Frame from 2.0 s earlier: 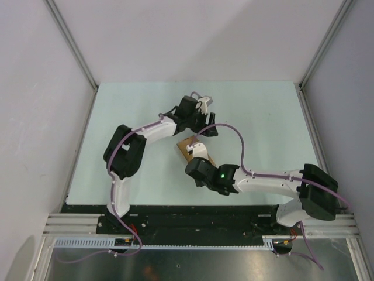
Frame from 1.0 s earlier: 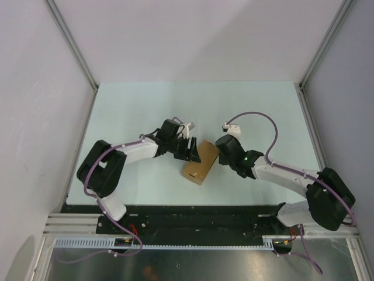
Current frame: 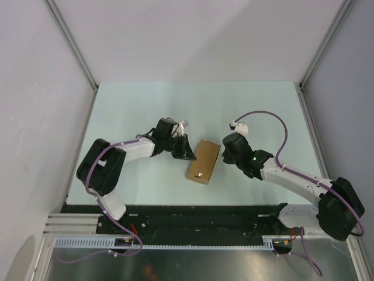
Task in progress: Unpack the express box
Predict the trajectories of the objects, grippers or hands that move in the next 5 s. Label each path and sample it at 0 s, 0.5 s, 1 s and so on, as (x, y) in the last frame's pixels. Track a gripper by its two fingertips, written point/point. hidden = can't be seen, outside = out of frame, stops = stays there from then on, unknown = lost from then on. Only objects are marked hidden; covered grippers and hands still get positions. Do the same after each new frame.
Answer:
brown cardboard box: (203, 162) (201, 160) (198, 158) (192, 156) (191, 156) (191, 156) (191, 156) (193, 156) (197, 157) (199, 159) (200, 160)
yellow utility knife: hidden hidden (219, 162) (211, 162) (212, 161) hidden hidden hidden hidden (227, 167) (237, 165)
robot's left gripper: (195, 158)/(196, 158) (191, 158)/(191, 158) (187, 157)/(187, 157) (181, 165)/(181, 165) (171, 142)/(175, 142) (190, 119)/(194, 119) (207, 134)/(210, 135) (201, 138)/(205, 140) (197, 144)/(200, 146) (196, 149)/(201, 151) (193, 127)/(206, 135)
robot's right gripper: (225, 154)/(227, 154) (221, 158)/(223, 158) (216, 159)/(218, 159) (203, 161)/(205, 161) (203, 161)/(205, 160) (177, 173)/(179, 172) (178, 171)/(180, 170) (188, 174)/(190, 173) (208, 170)/(210, 169) (220, 166)/(222, 166) (229, 164)/(232, 164)

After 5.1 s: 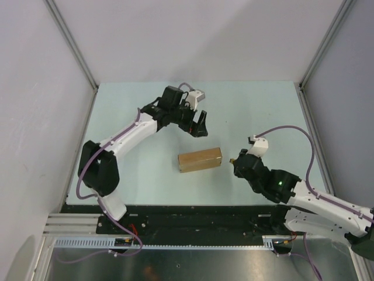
yellow utility knife: (241, 164) (247, 159) (245, 159) (239, 155) (236, 156) (235, 156) (235, 156) (235, 156) (235, 157) (232, 167) (233, 173)
robot's left gripper: (195, 125)/(207, 134) (205, 145)/(213, 161) (202, 143)/(209, 160) (205, 151)/(209, 162) (205, 152)/(209, 161) (205, 152)/(209, 161) (205, 152)/(209, 161) (205, 152)/(208, 161) (205, 152)/(208, 161) stops
robot's right gripper: (235, 162)/(237, 162) (242, 155)/(245, 156) (241, 155)/(243, 155) (234, 151)/(236, 151) (230, 153)/(232, 153) (229, 152)/(231, 152) (231, 152)/(233, 152) (230, 152)/(232, 152) (229, 153)/(231, 153) (229, 159)/(231, 159) (230, 174)/(232, 174)

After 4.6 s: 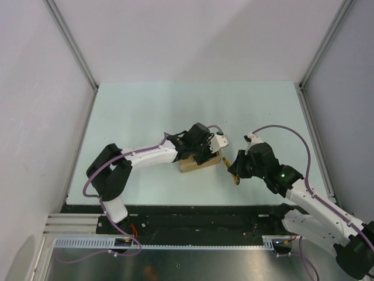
yellow utility knife: (231, 171) (234, 174) (227, 173) (217, 172) (209, 182) (209, 181) (211, 165) (214, 142) (213, 136) (213, 135) (223, 137)
robot's left gripper: (204, 150)/(208, 159) (201, 146)/(207, 161) (205, 120)/(216, 138) (197, 129)/(205, 140) (197, 166)/(198, 174) (198, 178)/(198, 178) (201, 159)/(201, 159) (205, 144)/(205, 144) (203, 140)/(203, 140) (204, 140)/(204, 140) (191, 130)/(201, 143)
robot's right gripper: (229, 169)/(231, 169) (232, 174)/(234, 174) (229, 171)/(230, 171) (214, 170)/(214, 169) (205, 182)/(205, 181) (204, 180)/(204, 179) (207, 171)/(210, 159) (209, 147)/(211, 137) (207, 140)/(208, 136) (208, 137)/(208, 136) (222, 136)/(223, 136)

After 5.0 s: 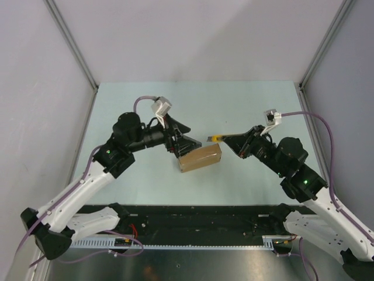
yellow utility knife: (225, 138) (235, 145) (238, 145) (237, 143) (234, 145) (233, 146) (233, 146) (233, 147) (235, 151) (239, 159) (233, 159)
robot's left gripper: (191, 130)/(201, 142) (196, 147)/(207, 162) (200, 145)/(209, 160) (201, 149)/(207, 158) (202, 150)/(206, 159) (202, 150)/(206, 159) (203, 150)/(206, 159) (202, 150)/(206, 159) (202, 150)/(206, 159) (200, 147)/(206, 160) (199, 122)/(211, 137)
robot's right gripper: (224, 136)/(225, 136) (234, 143)/(235, 143) (233, 148)/(234, 148) (233, 140)/(234, 140) (230, 143)/(231, 143) (229, 143)/(230, 143) (229, 143)/(230, 143) (229, 146)/(230, 146) (231, 150)/(232, 150) (235, 160)/(236, 160) (233, 161)/(234, 161)

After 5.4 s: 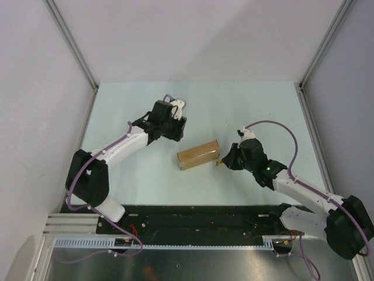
brown cardboard box: (199, 155) (198, 152) (191, 152) (191, 152) (191, 152) (191, 153) (192, 157) stops
yellow utility knife: (229, 159) (224, 142) (208, 135) (210, 141) (204, 157) hidden hidden hidden (228, 160) (232, 158) (236, 156)
robot's left gripper: (173, 131)/(183, 135) (179, 151)/(185, 153) (179, 153)/(185, 156) (158, 109)/(177, 115) (190, 110)/(201, 114) (198, 134)/(206, 138) (195, 143)/(201, 146) (192, 141)/(201, 146) (195, 137)/(205, 148) (198, 152)/(207, 166) (193, 154)/(197, 163)
robot's right gripper: (224, 160)/(225, 160) (219, 142)/(220, 142) (203, 135)/(204, 135) (213, 131)/(214, 131) (188, 165)/(189, 165) (191, 163)/(192, 163) (207, 160)/(208, 160) (215, 158)/(216, 157) (224, 158)/(225, 158) (233, 153)/(234, 153) (233, 154)/(234, 154)

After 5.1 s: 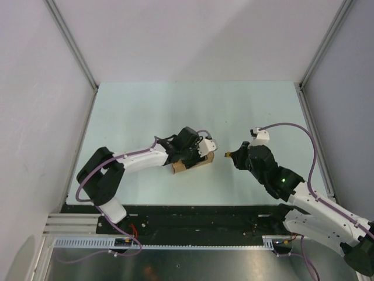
yellow utility knife: (237, 155) (230, 151) (225, 149) (223, 148) (223, 149) (223, 149) (222, 148) (222, 150) (224, 155) (227, 160) (231, 157)
robot's right gripper: (233, 154)/(234, 154) (226, 151)/(227, 151) (221, 145)/(222, 145) (219, 147)/(220, 147) (219, 147)/(220, 147) (219, 147)/(220, 146) (219, 147)/(220, 146) (217, 147)/(218, 147) (218, 153)/(219, 153) (227, 158)/(228, 158) (224, 151)/(225, 151)

